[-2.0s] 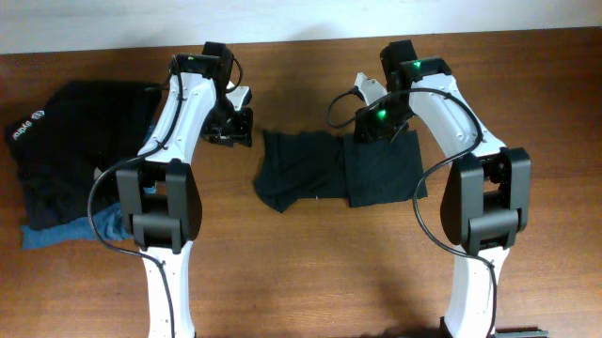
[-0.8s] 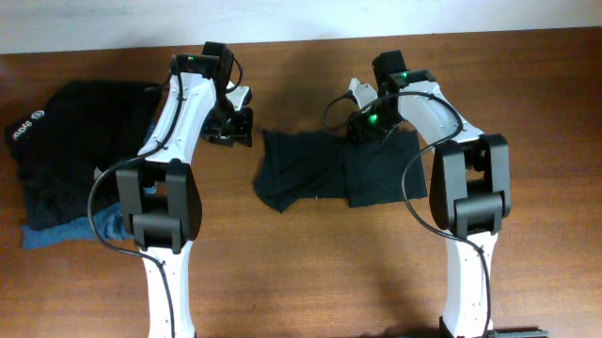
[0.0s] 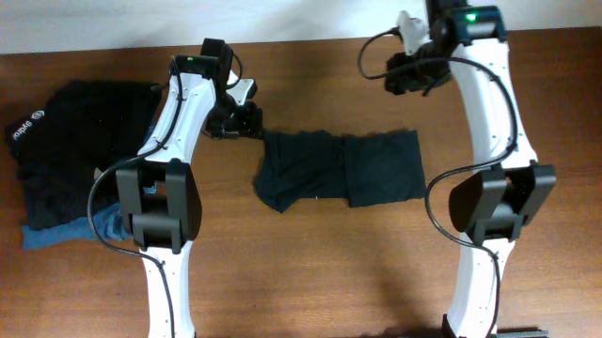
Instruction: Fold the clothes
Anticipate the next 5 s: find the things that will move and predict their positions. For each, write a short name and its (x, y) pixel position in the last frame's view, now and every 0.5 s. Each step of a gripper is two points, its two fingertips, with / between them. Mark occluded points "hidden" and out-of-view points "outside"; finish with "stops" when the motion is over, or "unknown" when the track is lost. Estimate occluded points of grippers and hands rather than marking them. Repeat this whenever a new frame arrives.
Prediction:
black Nike garment: (340, 168) (340, 168) (312, 165) (285, 161) (266, 158) (279, 159) (293, 163) stops
robot's left gripper: (237, 133)/(261, 133) (251, 157)/(274, 155) (277, 168)/(294, 168) (269, 170)/(269, 170) (197, 140)/(198, 139) (264, 143)/(265, 143) (315, 151)/(336, 161) (263, 131)/(282, 136) (210, 112)/(231, 112) stops
robot's right gripper: (389, 89)/(410, 85) (410, 93)/(431, 90) (410, 93)/(431, 90) (410, 94)/(431, 92) (417, 96)/(438, 95) (417, 98)/(438, 96) (417, 101)/(438, 100) (385, 111)/(410, 105) (319, 142)/(345, 123) (284, 151)/(310, 130) (296, 155)/(307, 147)

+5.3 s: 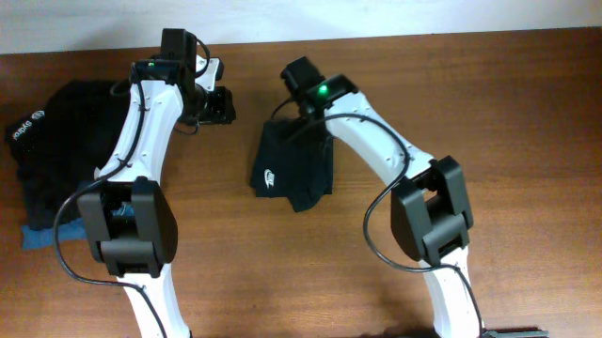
black Nike garment: (293, 163) (293, 163) (293, 163) (293, 163) (307, 158) (321, 152) (324, 151) (324, 151) (329, 153) (335, 155) (271, 137)
robot's left gripper: (209, 113)/(231, 112) (208, 115)/(231, 114) (208, 117)/(232, 115) (208, 118)/(232, 116) (208, 118)/(232, 117) (207, 118)/(233, 117) (208, 118)/(237, 117) (238, 108)/(267, 108) (284, 135)/(308, 136) (311, 146)/(312, 146) (248, 126)/(250, 127)
robot's right gripper: (320, 134)/(332, 128) (348, 129)/(371, 124) (310, 139)/(326, 131) (295, 139)/(301, 135) (336, 136)/(354, 131) (334, 137)/(356, 131) (325, 140)/(348, 132) (343, 108)/(371, 98) (383, 107)/(412, 101) stops

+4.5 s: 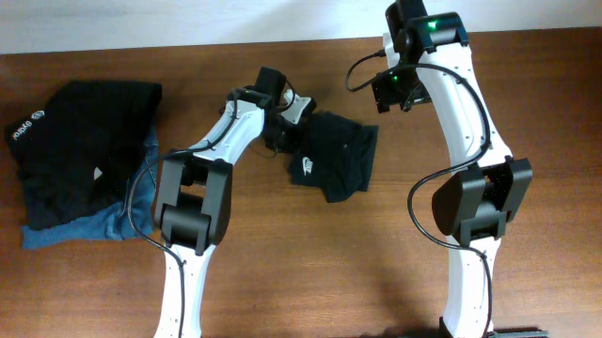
black Nike garment: (335, 155) (271, 137) (152, 101) (113, 113) (73, 124) (76, 137) (76, 144) (75, 146) (72, 144) stops
robot's left gripper: (311, 146)/(312, 146) (248, 126)/(250, 127) (135, 91)/(137, 91) (65, 95)/(68, 94) (21, 121)/(24, 120) (2, 137)/(28, 127) outside/(27, 128) (33, 94)/(57, 85) (50, 120)/(64, 110) (52, 117)/(70, 101) (40, 70)/(91, 62)
robot's right gripper: (383, 108)/(412, 102) (383, 109)/(412, 102) (383, 111)/(413, 105) (384, 111)/(413, 105) (384, 111)/(413, 105) (384, 113)/(413, 107) (384, 113)/(414, 107) (392, 112)/(421, 105) (401, 112)/(431, 106) (400, 109)/(430, 103) (412, 69)/(461, 64)

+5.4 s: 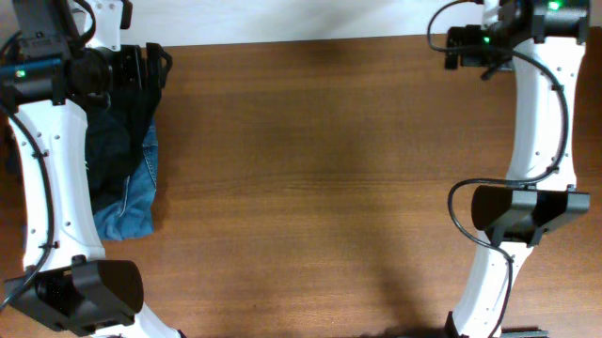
robot's left gripper: (115, 56)/(167, 59) (131, 89)/(181, 90) (145, 123)/(195, 122) (155, 149)/(210, 160) (137, 207)/(190, 203) (144, 215)/(194, 210) stops
robot's right gripper: (450, 62)/(500, 64) (499, 78)/(553, 90) (486, 151)/(541, 165) (473, 190)/(528, 202) (471, 197)/(527, 207) (464, 194)/(517, 203) (456, 197)/(510, 201) (441, 215)/(496, 213) (428, 197)/(481, 191) (412, 207)/(460, 200) (412, 207)/(460, 200)

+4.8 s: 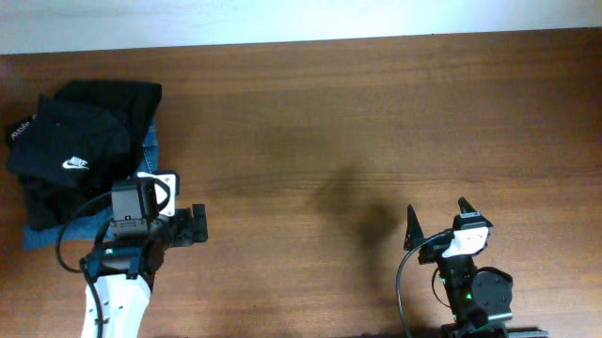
robot's left gripper: (147, 218)/(196, 213) (147, 218)/(196, 213) (147, 218)/(196, 213) (138, 219)/(190, 213) (149, 218)/(200, 216) (146, 214)/(202, 214) (160, 219)/(213, 222) stops

